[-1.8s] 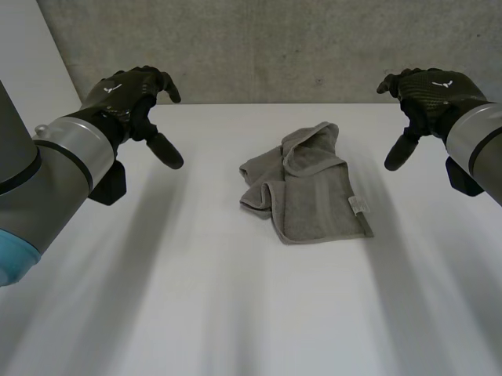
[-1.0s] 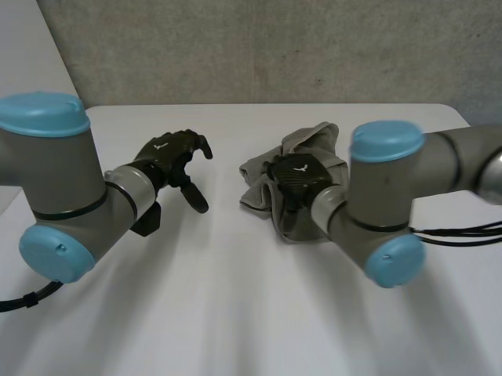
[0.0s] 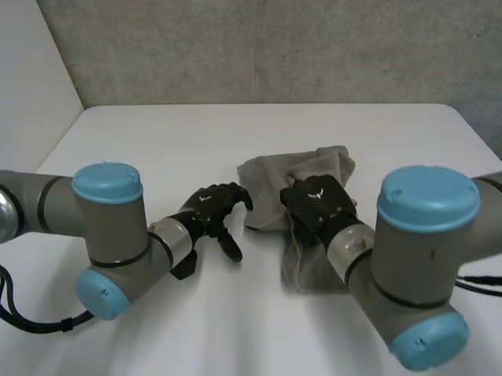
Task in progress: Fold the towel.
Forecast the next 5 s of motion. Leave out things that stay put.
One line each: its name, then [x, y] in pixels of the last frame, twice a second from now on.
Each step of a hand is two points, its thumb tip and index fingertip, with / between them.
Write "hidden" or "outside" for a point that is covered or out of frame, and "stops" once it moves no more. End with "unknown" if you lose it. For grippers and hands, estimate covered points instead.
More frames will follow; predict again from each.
grey towel: [304, 213] [303, 239] [304, 240] [294, 235] [267, 219] [240, 209] [208, 223] [191, 230] [189, 229] [193, 230] [230, 229]
left robot hand: [238, 258]/[250, 208] [258, 274]/[264, 230] [233, 229]/[239, 208] [210, 186]/[218, 176] [192, 147]/[203, 129] [173, 124]/[185, 99] [149, 165]/[152, 139] [122, 197]/[118, 170] [162, 224]/[155, 179] [177, 224]/[174, 185] [181, 221]/[181, 193]
right robot hand: [302, 238]/[285, 204] [309, 289]/[287, 243] [319, 258]/[301, 214] [326, 226]/[312, 189] [330, 195]/[317, 168] [329, 183]/[314, 160] [310, 253]/[281, 206] [272, 296]/[234, 237] [237, 268]/[209, 212] [231, 255]/[208, 213] [263, 239]/[241, 204]

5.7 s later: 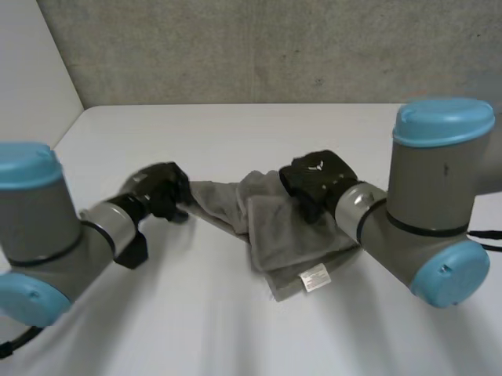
grey towel: [281, 227] [284, 225] [284, 225] [282, 225] [262, 227] [233, 233] [231, 214] [227, 156] [230, 156] [210, 151] [221, 218]
left robot hand: [185, 217]/[191, 204] [209, 198]/[210, 175] [202, 224]/[212, 197] [209, 219]/[216, 199] [186, 203]/[191, 189] [144, 195]/[149, 182] [125, 168]/[132, 151] [85, 60]/[95, 38] [112, 103]/[123, 90] [99, 121]/[107, 100] [107, 210]/[111, 172]
right robot hand: [307, 217]/[288, 191] [377, 255]/[343, 198] [372, 267]/[337, 209] [371, 272]/[336, 216] [369, 276]/[334, 217] [336, 284]/[304, 229] [322, 239]/[301, 201] [408, 96]/[391, 78] [348, 101]/[332, 84] [333, 149]/[314, 131] [344, 227]/[320, 203]

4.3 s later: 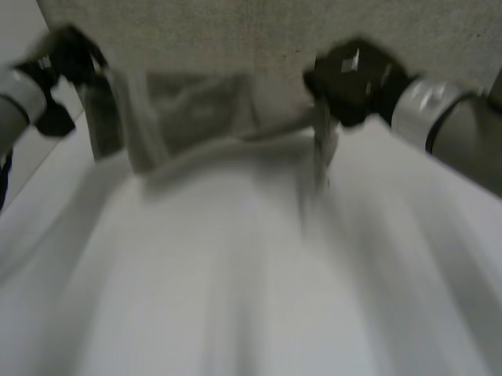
grey towel: [206, 118] [218, 201] [225, 219] [228, 220] [229, 219] [231, 216] [231, 204] [231, 193] [234, 183] [245, 180] [237, 25]
left robot hand: [96, 81]/[106, 66] [104, 183]/[108, 151] [112, 233]/[120, 185] [118, 248]/[128, 204] [123, 249]/[131, 221] [125, 245]/[132, 230] [120, 223]/[127, 206] [115, 201]/[122, 183] [110, 172]/[116, 152] [105, 115]/[110, 93] outside
right robot hand: [329, 112]/[313, 95] [337, 203]/[316, 185] [360, 243]/[329, 203] [370, 259]/[334, 210] [368, 269]/[331, 221] [367, 270]/[332, 224] [372, 234]/[344, 196] [377, 199]/[356, 167] [384, 155]/[369, 131] [399, 81]/[381, 59] outside

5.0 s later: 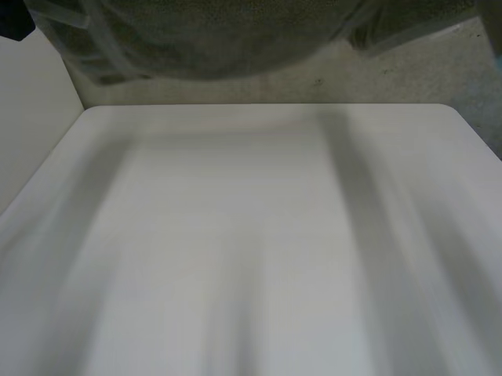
grey towel: [237, 25] [235, 197] [235, 200] [234, 204] [231, 213] [231, 217] [231, 217] [233, 214] [234, 213] stops
left robot hand: outside [125, 208]/[133, 193] [115, 206]/[124, 183] [105, 204]/[115, 173] [94, 196]/[108, 150] [116, 302]/[144, 246] [116, 328]/[147, 273] [105, 308]/[134, 260] [99, 291]/[125, 251] [97, 273]/[116, 247] [94, 254]/[107, 240]
right robot hand: outside [362, 230]/[338, 210] [362, 243]/[337, 222] [361, 255]/[337, 235] [359, 266]/[336, 245] [358, 266]/[336, 247] [359, 267]/[337, 248] [360, 269]/[337, 249] [358, 271]/[336, 251] stops

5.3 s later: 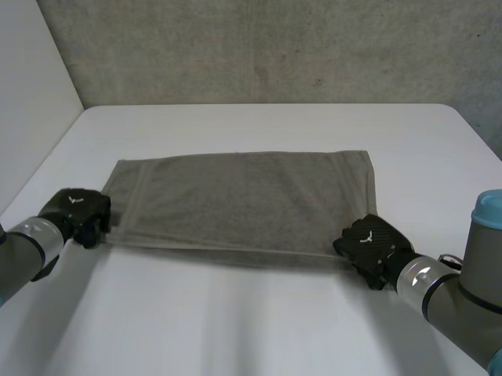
grey towel: [237, 208] [244, 205] [243, 216] [242, 219] [242, 219] [242, 219] [242, 219] [242, 219] [246, 219] [256, 219] [266, 219]
left robot hand: [92, 244]/[105, 232] [94, 213]/[107, 201] [88, 223]/[100, 213] [81, 225]/[94, 214] [81, 227]/[93, 216] [83, 228]/[96, 217] [84, 228]/[97, 218] [85, 229]/[98, 219] [86, 225]/[100, 216] [88, 217]/[106, 207] [90, 209]/[113, 198]
right robot hand: [359, 269]/[337, 251] [370, 258]/[346, 230] [389, 294]/[359, 243] [397, 288]/[374, 240] [405, 301]/[375, 262] [401, 297]/[371, 257] [400, 298]/[369, 255] [395, 291]/[367, 256] [400, 264]/[378, 241] [426, 220]/[407, 199] [452, 175]/[436, 156]

